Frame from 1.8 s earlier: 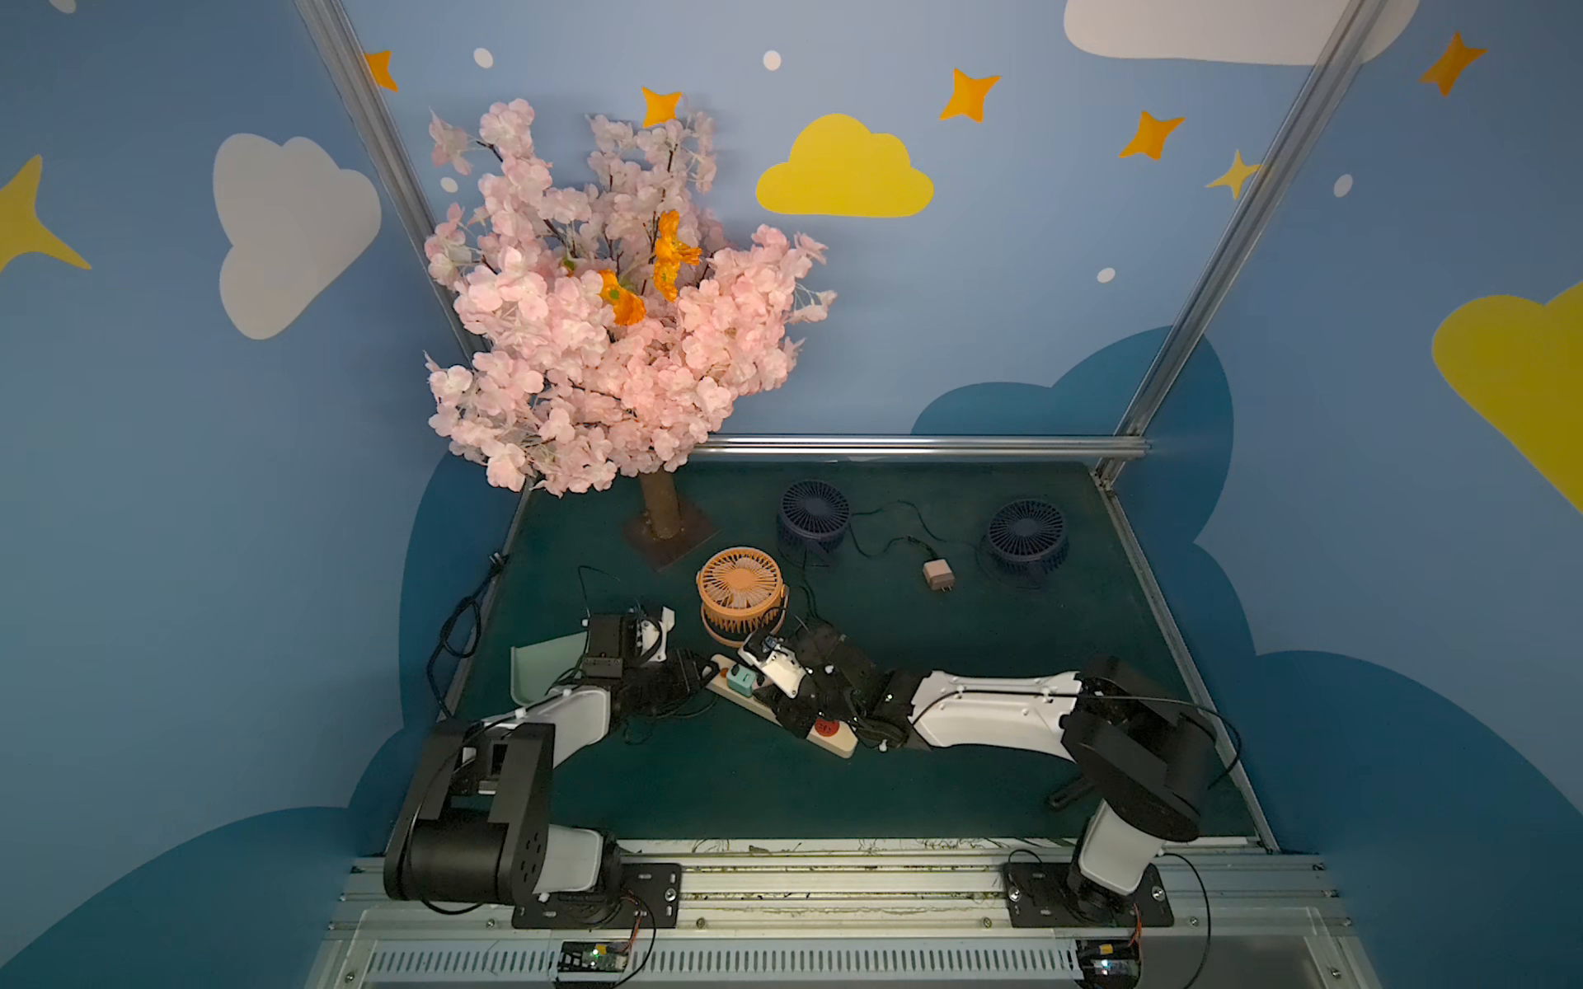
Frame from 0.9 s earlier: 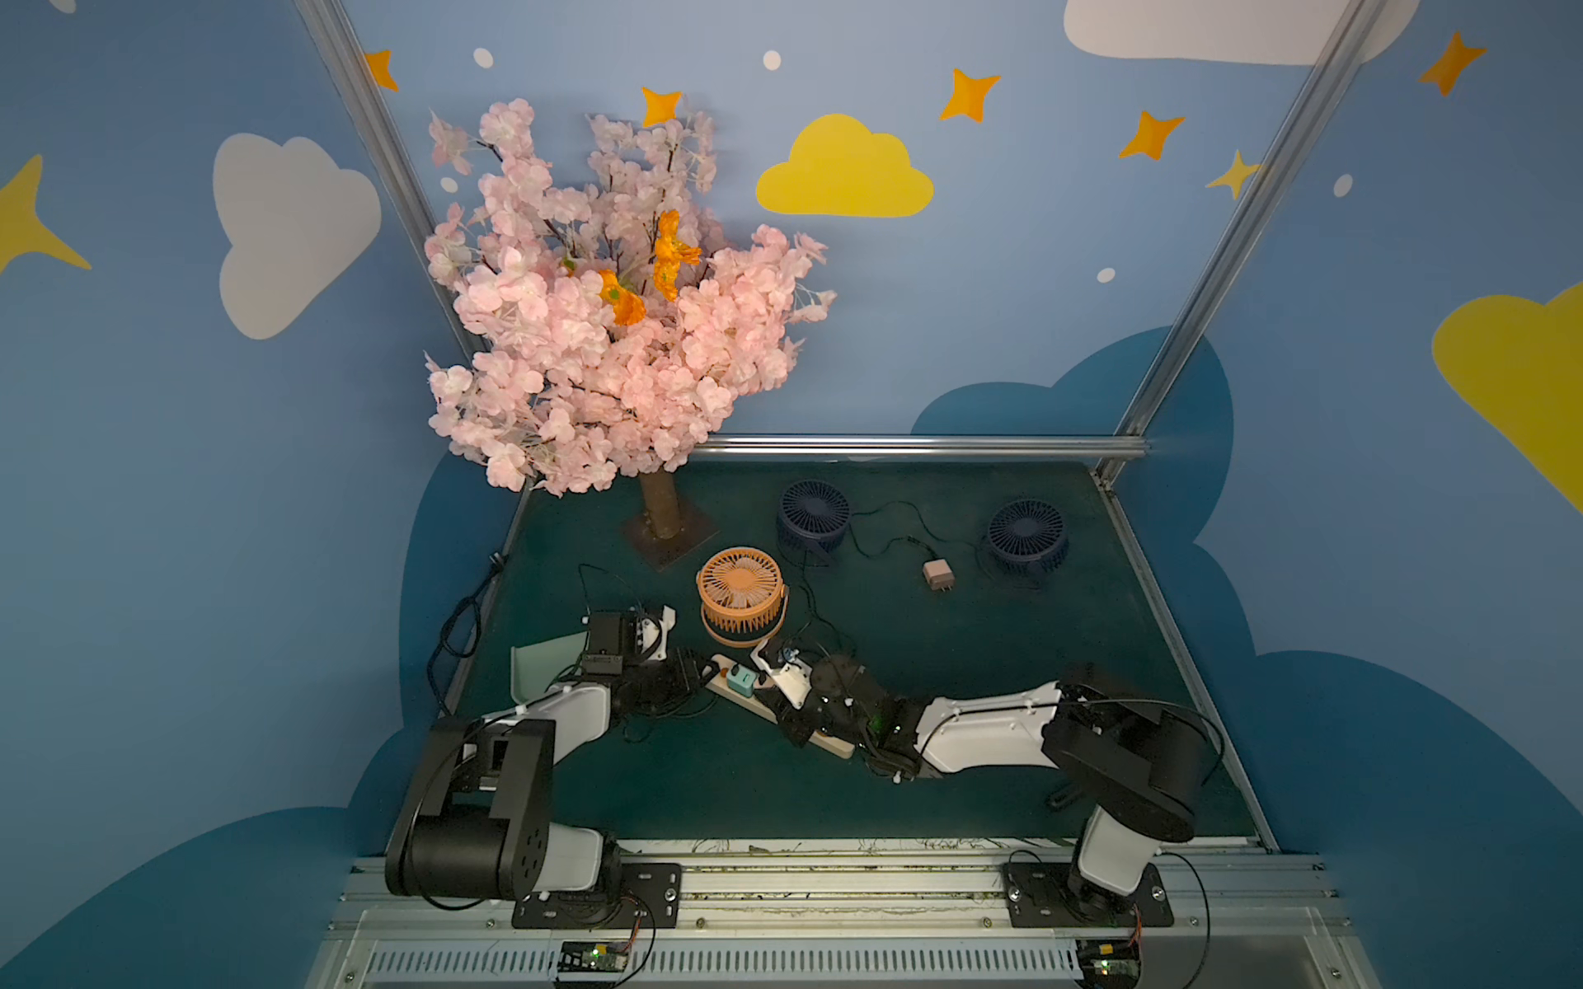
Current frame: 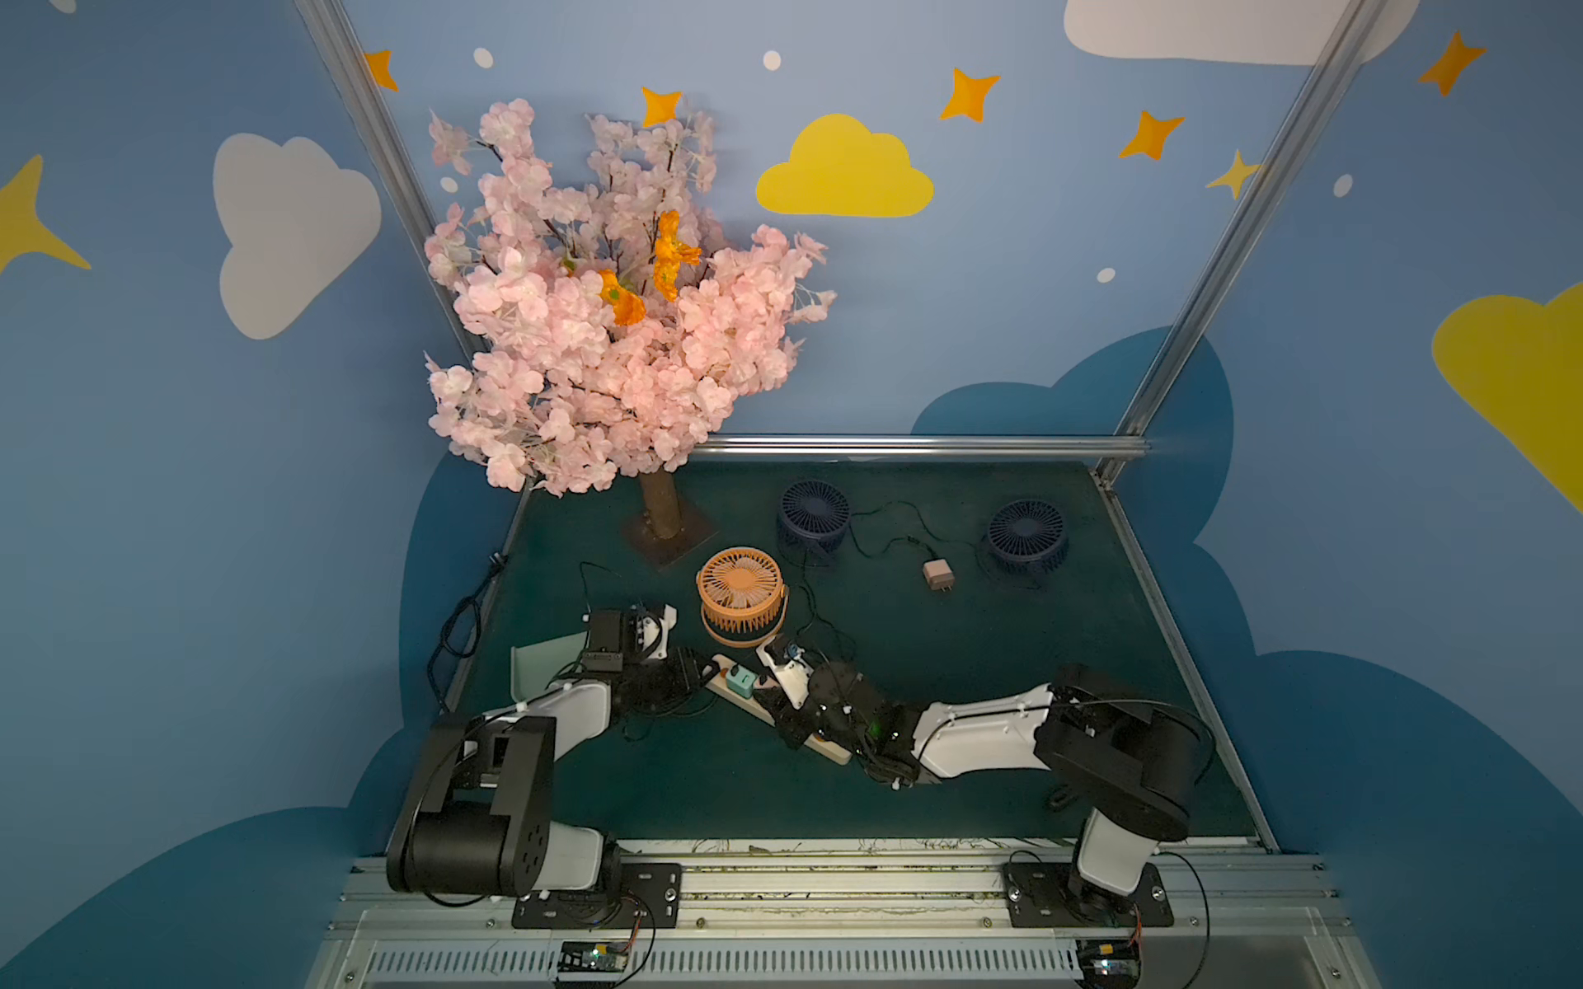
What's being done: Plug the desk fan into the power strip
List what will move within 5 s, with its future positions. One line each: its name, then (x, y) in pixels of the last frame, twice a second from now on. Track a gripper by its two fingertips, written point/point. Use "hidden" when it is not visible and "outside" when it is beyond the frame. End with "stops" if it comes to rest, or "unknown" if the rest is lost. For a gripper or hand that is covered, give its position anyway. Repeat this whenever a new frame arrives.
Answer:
left gripper: (717, 663)/(705, 685) (717, 653)/(705, 675) (722, 645)/(705, 670) (725, 650)/(707, 675) (725, 650)/(707, 674) (725, 649)/(707, 673) (725, 645)/(705, 679) (734, 652)/(712, 693) (746, 663)/(722, 706) stops
right gripper: (757, 700)/(772, 687) (754, 702)/(769, 690) (749, 710)/(767, 697) (747, 715)/(764, 702) (747, 715)/(765, 702) (750, 721)/(770, 706) (803, 731)/(812, 702) (892, 663)/(891, 632) (926, 580)/(938, 560) (924, 565)/(945, 555) (925, 559)/(947, 554)

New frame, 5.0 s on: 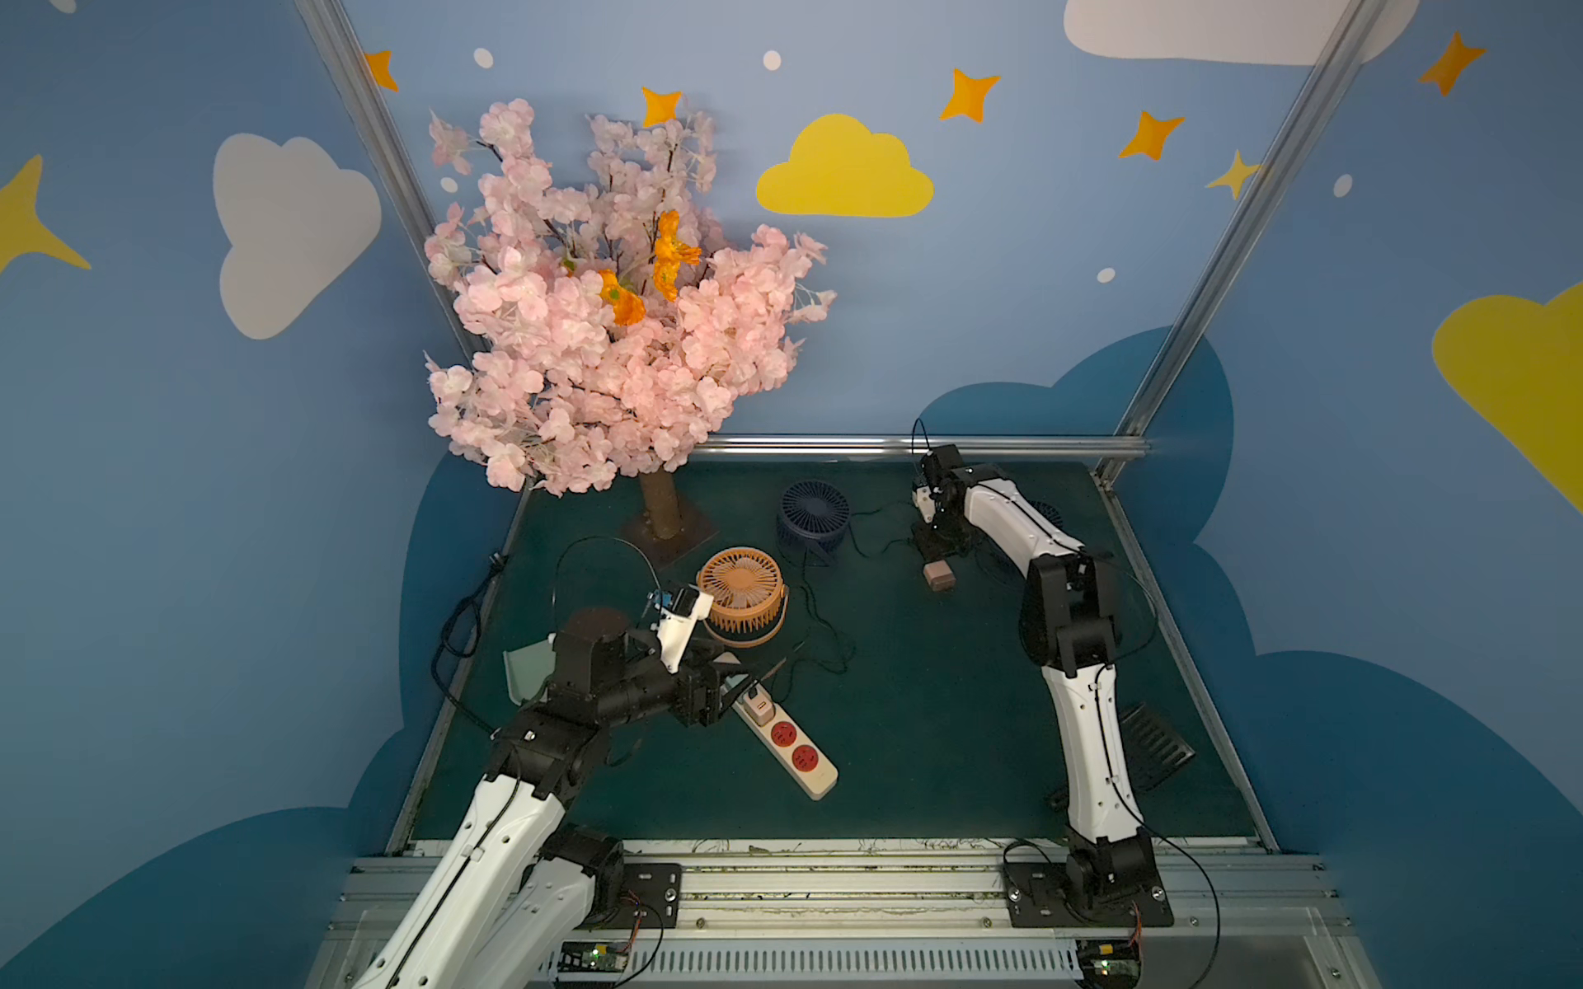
pink fan plug adapter: (937, 574) (933, 574) (910, 581) (874, 600) (863, 597) (867, 600) (872, 603) (870, 602) (868, 602) (857, 613) (843, 643)
left gripper: (742, 665)/(722, 712) (762, 670)/(744, 707) (848, 648)/(831, 680) (875, 627)/(855, 662) (879, 620)/(860, 657) (882, 618)/(863, 656) (887, 623)/(868, 655) (885, 622)/(867, 648) (881, 620)/(866, 633) (864, 628)/(854, 637) (844, 659)/(838, 671)
right gripper: (925, 559)/(947, 554) (920, 561)/(942, 559) (900, 569)/(920, 566) (881, 596)/(886, 579) (873, 595)/(877, 578) (879, 600)/(882, 583) (885, 601)/(887, 584) (882, 601)/(885, 583) (881, 603)/(879, 579) (880, 616)/(874, 593) (870, 643)/(867, 631)

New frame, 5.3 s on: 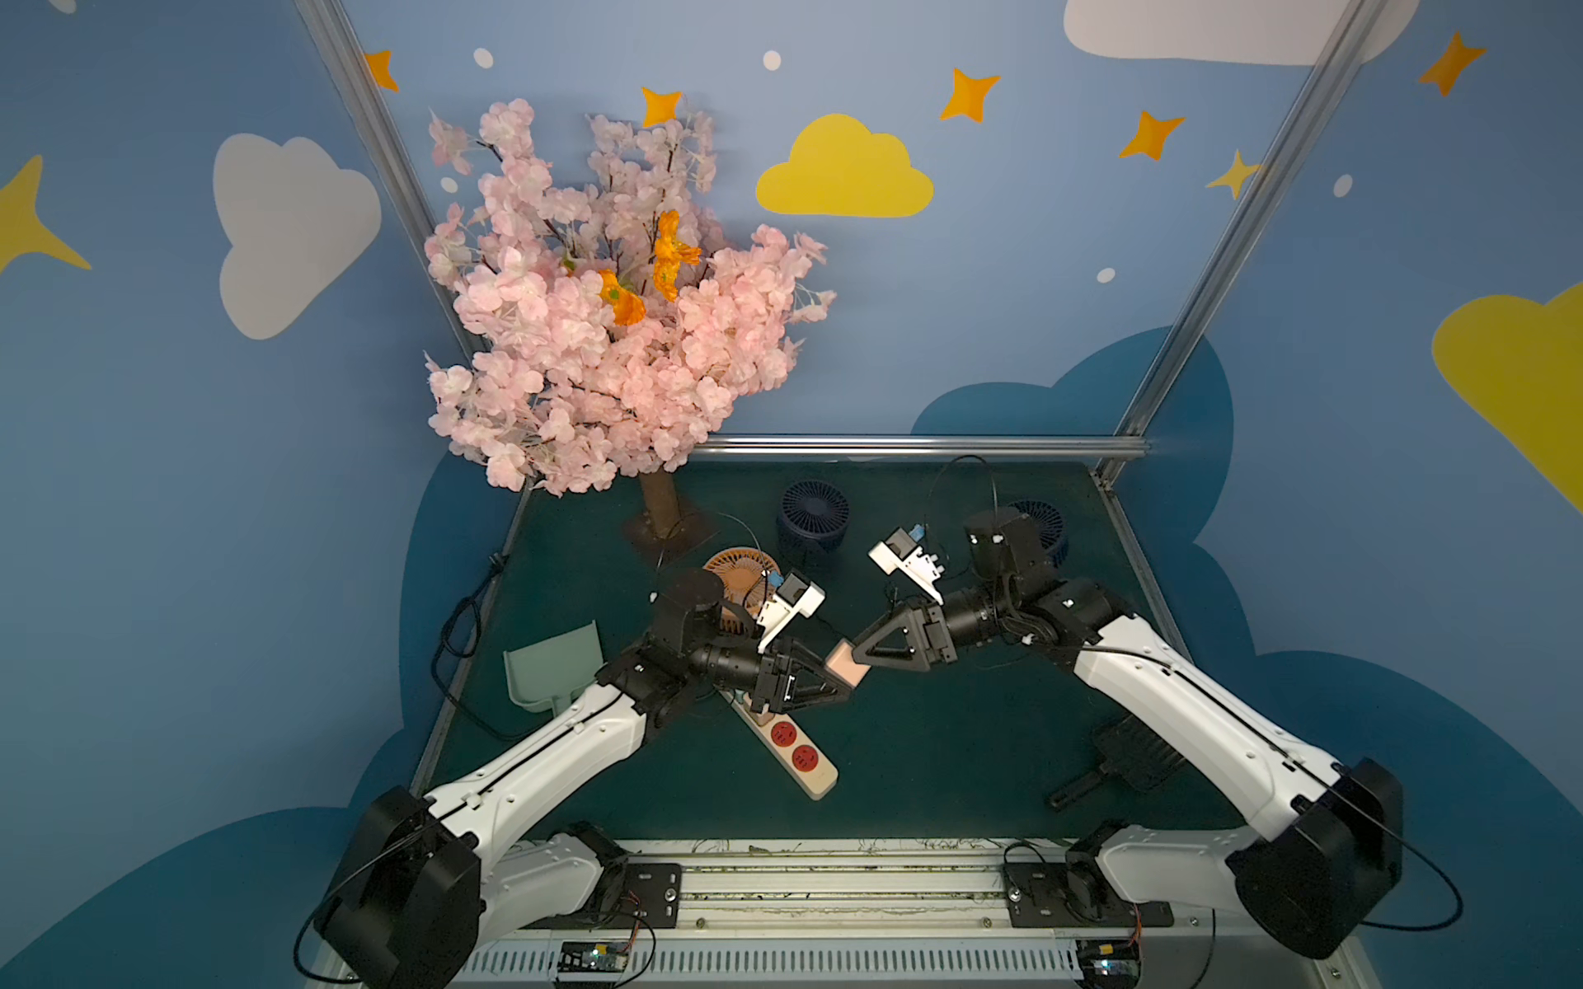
pink fan plug adapter: (846, 665) (848, 671) (848, 674) (846, 691) (828, 703) (806, 714) (784, 724) stops
left gripper: (846, 682)/(841, 695) (848, 689)/(843, 699) (844, 676)/(845, 704) (792, 700)/(775, 732) (772, 711)/(755, 742) (763, 717)/(752, 746) stops
right gripper: (858, 663)/(853, 650) (858, 669)/(849, 656) (858, 672)/(848, 660) (856, 694)/(844, 678) (833, 709)/(829, 692) (805, 720)/(810, 705) (777, 732)/(791, 717) stops

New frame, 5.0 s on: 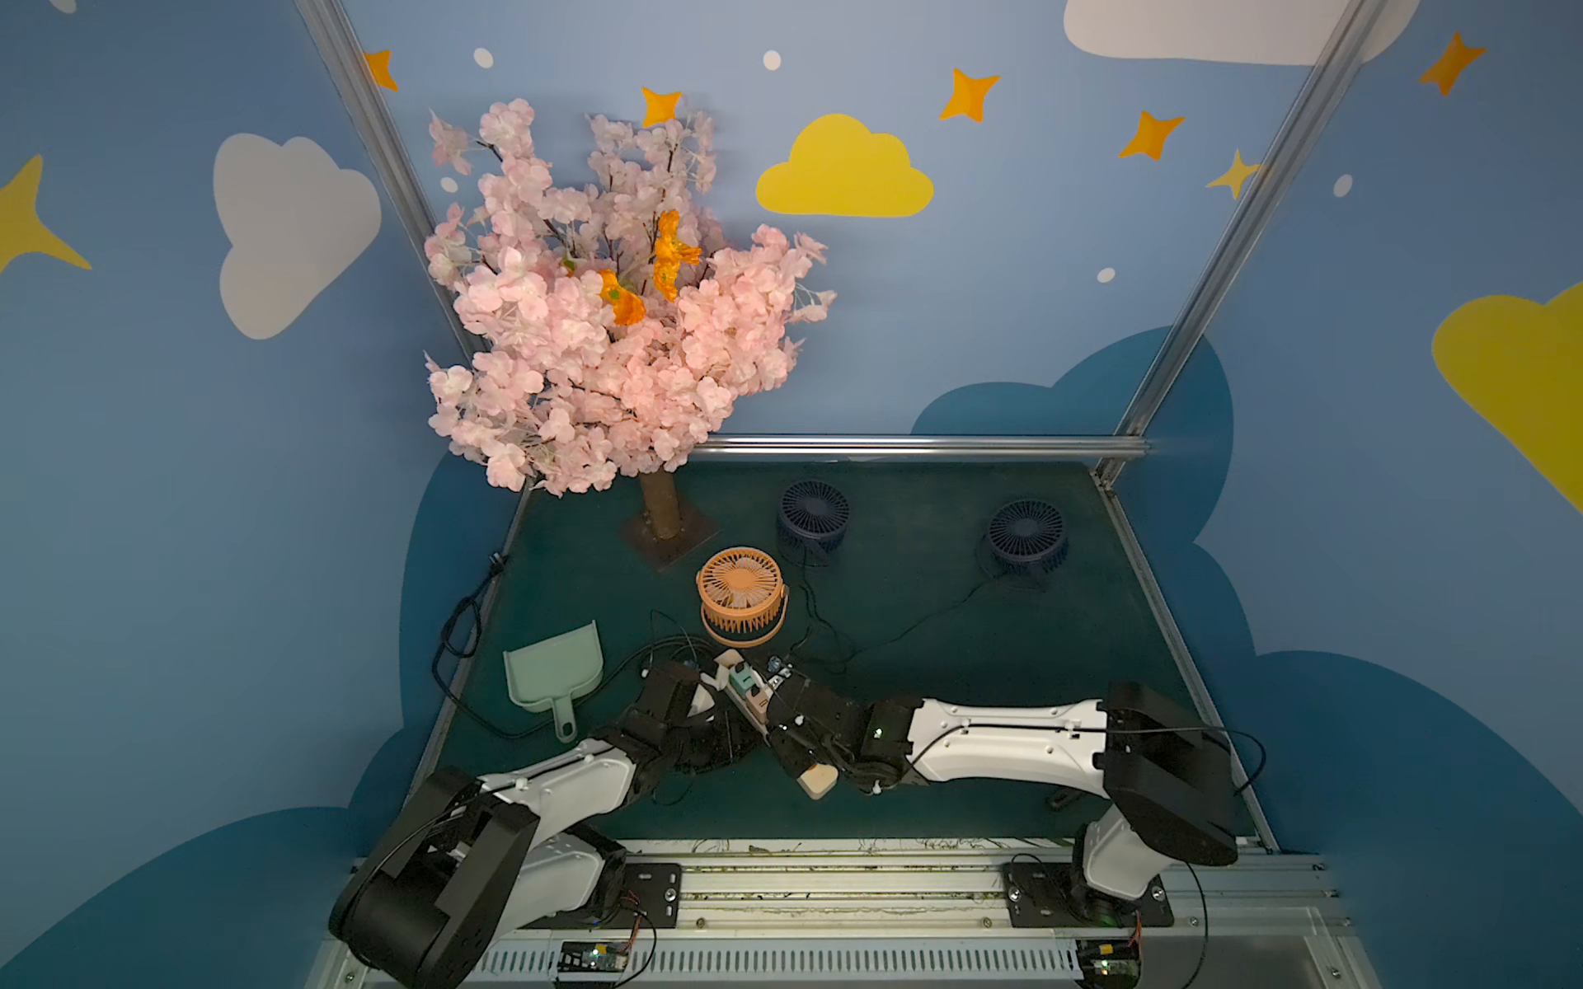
left gripper: (759, 727)/(752, 749) (758, 727)/(751, 748) (757, 727)/(750, 747) (755, 727)/(748, 747) (754, 727)/(747, 747) (755, 724)/(748, 745) (756, 718)/(750, 742) (757, 713)/(752, 740) (748, 695)/(740, 727) (727, 670)/(715, 705) (681, 640)/(673, 666)
right gripper: (772, 732)/(789, 717) (771, 732)/(788, 717) (770, 732)/(787, 717) (768, 732)/(787, 717) (767, 732)/(787, 717) (769, 732)/(788, 716) (774, 733)/(791, 716) (778, 734)/(793, 715) (836, 734)/(837, 707) (923, 719)/(916, 685) (1040, 659)/(1056, 628)

